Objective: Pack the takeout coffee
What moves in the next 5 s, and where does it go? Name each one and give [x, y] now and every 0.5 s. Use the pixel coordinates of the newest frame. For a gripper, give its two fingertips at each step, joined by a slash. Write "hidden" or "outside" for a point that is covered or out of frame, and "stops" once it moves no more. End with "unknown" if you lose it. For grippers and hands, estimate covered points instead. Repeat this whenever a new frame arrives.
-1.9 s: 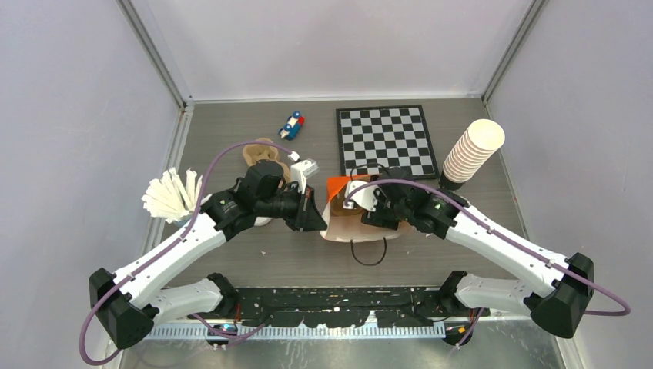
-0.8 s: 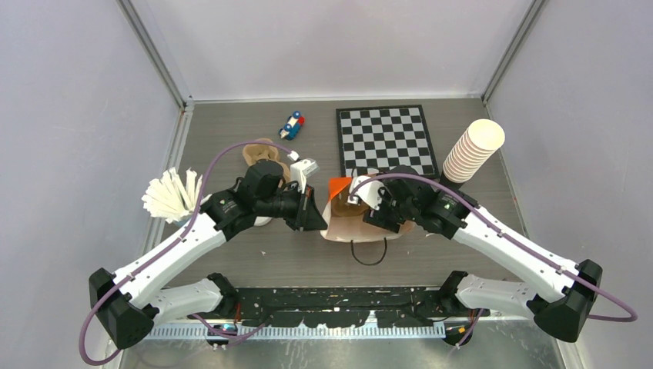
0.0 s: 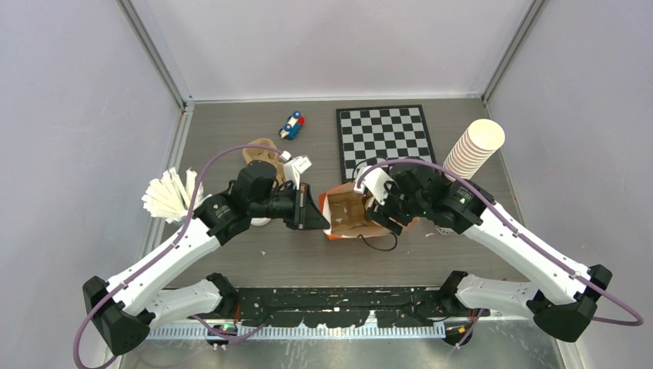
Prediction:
orange paper bag: [368, 210] [367, 209] [368, 211] [369, 210] [371, 207] [371, 210] [370, 213] [366, 209] [360, 209] stops
robot's right gripper: [382, 221]/[391, 198] [374, 218]/[387, 197] [368, 203]/[387, 182] [365, 199]/[388, 179] [374, 198]/[399, 180] [408, 151]/[447, 149] [439, 173]/[475, 182] [448, 192]/[478, 207] [448, 196]/[477, 212] [446, 200]/[474, 217] [444, 201]/[471, 217]

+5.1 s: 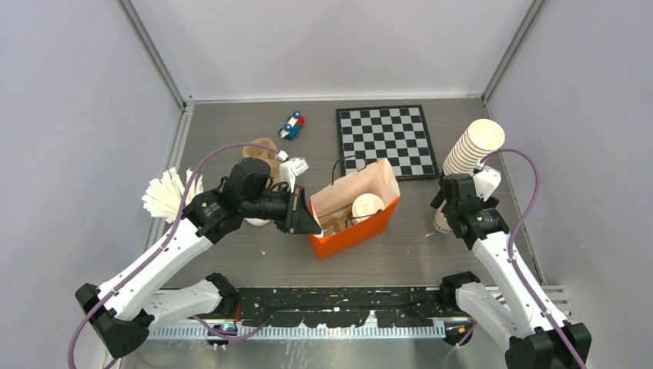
orange paper bag: [355, 209] [355, 209] [355, 209] [356, 209] [356, 208] [360, 205] [367, 202] [372, 203] stops
white lidded coffee cup: [367, 210] [367, 210] [367, 210] [369, 211] [369, 209] [374, 206] [382, 203] hidden hidden hidden hidden
white lidded coffee cup: [450, 214] [433, 209] [424, 209] [422, 209] [432, 189] [424, 172] [410, 178] [401, 189] [392, 197] [382, 203] [371, 208]
brown cardboard cup carrier: [352, 217] [352, 217] [352, 217] [353, 217] [353, 217] [358, 215] [365, 212] stops
robot's left gripper: [321, 229]/[321, 229] [321, 229]/[321, 229] [320, 229]/[321, 229] [320, 229]/[321, 229] [321, 226]/[321, 227] [331, 218]/[331, 219] [342, 214]/[342, 214] [343, 214]/[343, 214] [336, 208]/[338, 210] [324, 206]/[334, 209] [320, 208]/[329, 208]
robot's right gripper: [444, 201]/[470, 216] [426, 200]/[452, 210] [414, 200]/[442, 206] [413, 200]/[440, 204] [424, 184]/[454, 188] [427, 168]/[457, 159] [410, 185]/[433, 166] [402, 192]/[422, 171] [395, 204]/[413, 183] [383, 213]/[400, 189] [370, 217]/[386, 192]

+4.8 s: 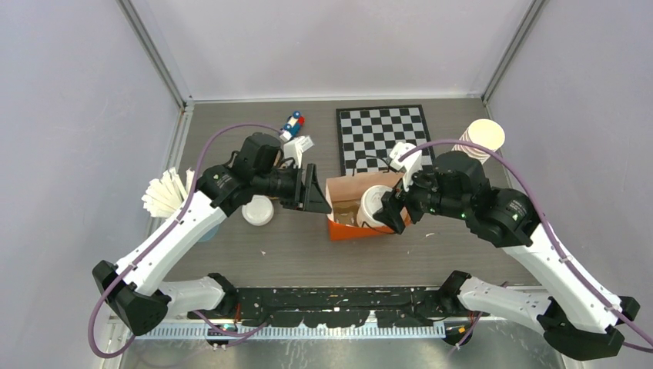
orange paper bag: [372, 206] [374, 208] [374, 212] [375, 217] [375, 223] [373, 228] [371, 230] [370, 234] stops
white lidded coffee cup: [377, 207] [368, 209] hidden hidden hidden hidden [351, 222] stops
robot's left gripper: [320, 208]/[331, 209] [324, 206]/[327, 206] [326, 203]/[326, 203] [323, 205]/[329, 209] [319, 213]/[328, 216] [324, 213]/[325, 214] [324, 217]/[324, 218] [323, 221]/[324, 222] [321, 226]/[321, 226] stops
robot's right gripper: [375, 214]/[392, 190] [364, 220]/[380, 194] [350, 226]/[364, 197] [352, 231]/[363, 201] [350, 235]/[360, 206] [351, 237]/[359, 208] [351, 238]/[357, 209] [348, 242]/[353, 213] stops

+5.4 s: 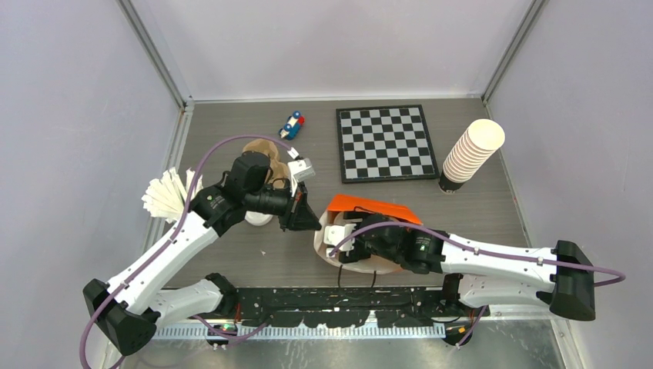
orange paper bag: [367, 233] [368, 232] [369, 232] [369, 232] [369, 231] [369, 230] [370, 229] [371, 226] [372, 222] [372, 219] [373, 215]
robot's left gripper: [321, 225]/[321, 226] [322, 225]/[322, 225] [323, 223]/[323, 224] [323, 223]/[323, 223] [323, 222]/[323, 222] [323, 220]/[323, 220] [323, 219]/[323, 219] [325, 215]/[325, 216] [325, 212]/[326, 212] stops
robot's right gripper: [350, 239]/[353, 212] [350, 238]/[353, 212] [350, 238]/[353, 211] [350, 238]/[354, 209] [352, 238]/[355, 207] [352, 238]/[355, 207] [354, 237]/[357, 206] [354, 235]/[358, 205] [355, 230]/[360, 203] [360, 221]/[367, 202] [363, 214]/[371, 199]

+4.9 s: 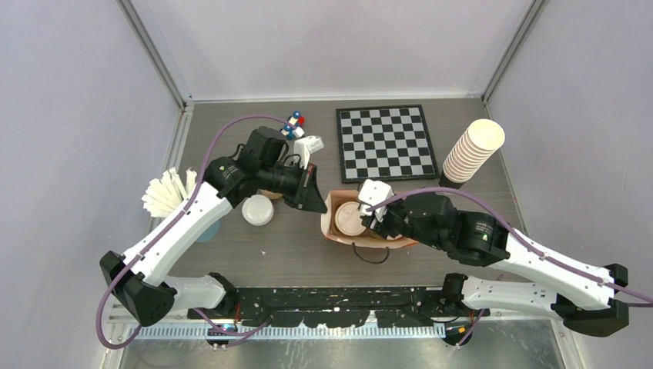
orange paper bag: [372, 217] [374, 210] [371, 205] [366, 200] stops
white lidded coffee cup: [391, 222] [390, 217] [387, 211] [381, 203] stops
robot's left gripper: [326, 209]/[327, 209] [329, 205]/[330, 205] [328, 202]/[330, 202] [321, 185]/[332, 186] [269, 152]/[304, 155] [195, 180]/[232, 177] [200, 200]/[219, 200] [205, 193]/[218, 193] [207, 195]/[217, 196] [206, 189]/[207, 189] [202, 172]/[203, 171]
robot's right gripper: [362, 216]/[369, 201] [369, 210]/[379, 195] [377, 192]/[393, 178] [386, 178]/[407, 166] [399, 164]/[434, 155] [407, 184]/[437, 176] [399, 189]/[428, 179] [398, 191]/[426, 180] [399, 191]/[428, 179] [399, 191]/[428, 179] [398, 182]/[429, 170]

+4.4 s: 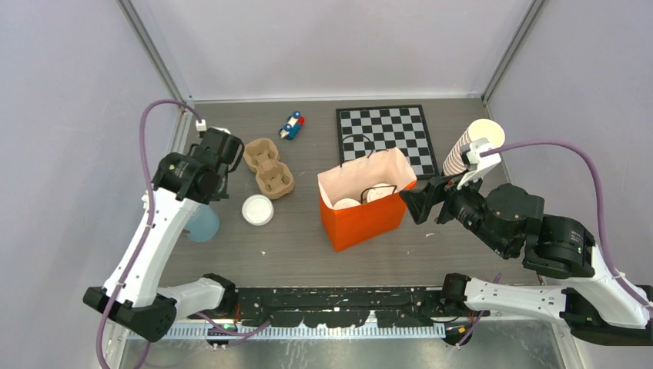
white wrapped straw: hidden hidden hidden [320, 112] [347, 134] [368, 159] [364, 175] [357, 188] stops
robot's left gripper: [208, 192]/[209, 192] [200, 172]/[201, 172] [216, 145]/[217, 145] [284, 114]/[284, 114] [322, 129]/[322, 129] [345, 153]/[345, 153] [347, 170]/[348, 170] [349, 171]/[353, 171] [265, 153]/[297, 153] [181, 188]/[221, 176] [172, 223]/[205, 201]
robot's right gripper: [399, 191]/[428, 179] [397, 184]/[428, 172] [402, 171]/[434, 161] [412, 173]/[444, 165] [420, 172]/[451, 166] [423, 175]/[454, 169] [425, 175]/[455, 169] [424, 175]/[455, 170] [422, 176]/[453, 171] [417, 183]/[447, 178] [420, 186]/[448, 183]

